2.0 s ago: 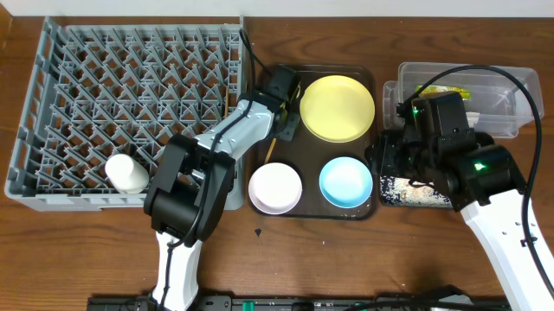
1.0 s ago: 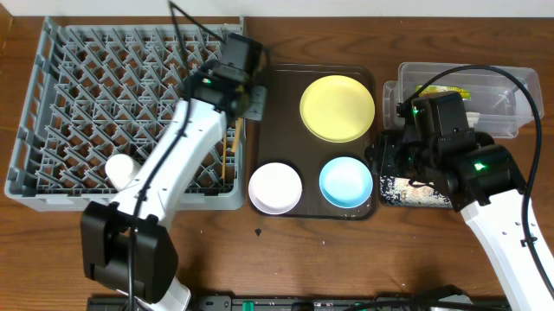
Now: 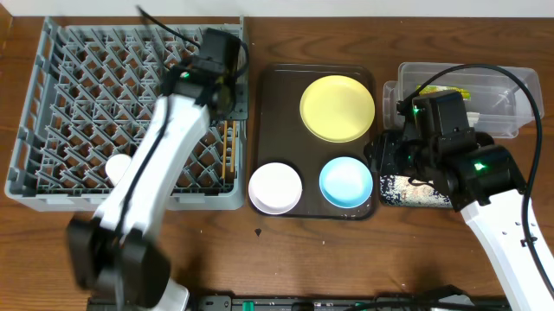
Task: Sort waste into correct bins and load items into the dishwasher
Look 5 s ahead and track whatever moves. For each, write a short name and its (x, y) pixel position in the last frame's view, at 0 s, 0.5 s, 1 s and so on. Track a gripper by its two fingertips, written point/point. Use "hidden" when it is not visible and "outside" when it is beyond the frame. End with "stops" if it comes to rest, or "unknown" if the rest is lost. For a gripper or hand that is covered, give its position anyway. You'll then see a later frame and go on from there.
light blue bowl: (345, 182) (345, 182) (345, 182) (347, 183) (340, 171) (269, 127) (174, 90) (163, 95) (176, 105) (187, 116) (193, 120)
robot's left gripper: (224, 102)/(241, 103) (282, 129)/(303, 135) (309, 154)/(329, 161) (319, 168)/(337, 175) (328, 178)/(329, 179) (245, 100)/(247, 101) (143, 83)/(144, 83) (147, 92)/(148, 93) (162, 95)/(165, 97) (180, 103)/(193, 110) (212, 107)/(228, 119)
robot's right gripper: (366, 149)/(392, 153) (366, 149)/(393, 153) (366, 151)/(393, 155) (412, 152)/(441, 167) (412, 153)/(441, 169) (412, 150)/(441, 165) stops

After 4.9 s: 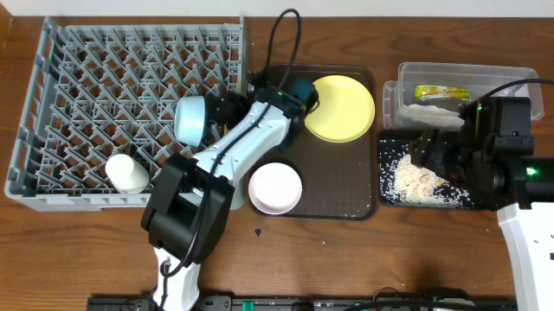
pale pink bowl: (275, 188) (275, 188) (275, 188) hidden (317, 186) (316, 190) (229, 146) (142, 101) (126, 103) (111, 106) (112, 107)
robot's left gripper: (208, 104)/(223, 115) (255, 128)/(258, 129) (278, 177)/(279, 177) (338, 199)/(340, 200) (287, 171)/(308, 178) (294, 186)/(296, 187) (255, 139)/(256, 139) (123, 102)/(124, 102) (98, 103)/(99, 103) (92, 104)/(93, 105) (96, 108)/(98, 108)

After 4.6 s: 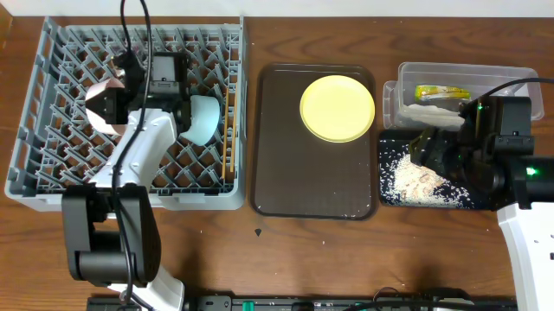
pale pink bowl: (107, 106) (113, 107) (118, 107) (123, 108) (133, 110) (142, 112) (149, 112) stops
yellow plate: (338, 109) (338, 109) (338, 109) (338, 109) (338, 109) (338, 109) (338, 109) (338, 109) (336, 111) (332, 109) (329, 101)
robot's left gripper: (89, 106)/(91, 106) (98, 109)/(100, 110) (94, 104)/(95, 104) (106, 103)/(107, 103) (117, 102)/(126, 105) (139, 95)/(156, 103) (171, 83)/(199, 90) (237, 127)/(267, 137) (248, 146)/(276, 156) (248, 146)/(276, 156) (254, 134)/(289, 144)
robot's right gripper: (411, 145)/(442, 160) (411, 145)/(442, 160) (411, 145)/(442, 160) (411, 144)/(442, 159) (411, 144)/(442, 159) (411, 144)/(442, 159) (397, 147)/(424, 155) (348, 142)/(367, 151) (342, 138)/(351, 148) (338, 147)/(338, 147) (370, 112)/(370, 112)

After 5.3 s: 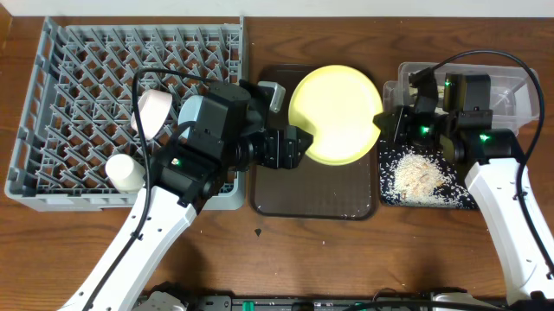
yellow plate: (335, 115) (325, 130) (314, 136) (178, 88) (101, 79) hidden hidden hidden (99, 100) stops
robot's left gripper: (281, 129)/(313, 138) (291, 138)/(317, 145) (285, 141)/(289, 142) (146, 115)/(152, 115) (82, 98)/(88, 98) (98, 96)/(102, 97) (97, 95)/(108, 98) (88, 94)/(117, 99) (78, 91)/(116, 90) (99, 125)/(153, 124) (92, 138)/(152, 138)
robot's right gripper: (374, 120)/(374, 120) (362, 125)/(362, 125) (352, 129)/(368, 126) (356, 134)/(374, 132) (356, 134)/(375, 132) (357, 134)/(377, 132) (357, 133)/(378, 132) (358, 134)/(378, 132) (358, 134)/(378, 132) (378, 137)/(419, 121) (386, 156)/(430, 138)

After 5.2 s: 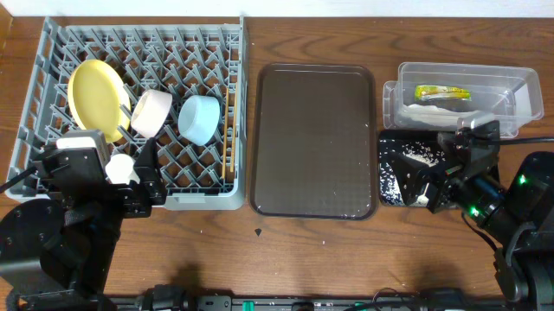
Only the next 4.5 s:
robot's left gripper: (92, 138)/(152, 138) (92, 138)/(152, 138) (92, 138)/(152, 138) (92, 138)/(152, 138) (92, 138)/(152, 138) (98, 156)/(154, 151) (125, 179)/(169, 170) (138, 181)/(179, 173) stops
robot's right gripper: (390, 154)/(436, 137) (382, 178)/(428, 153) (375, 195)/(420, 171) (372, 195)/(415, 172) stops

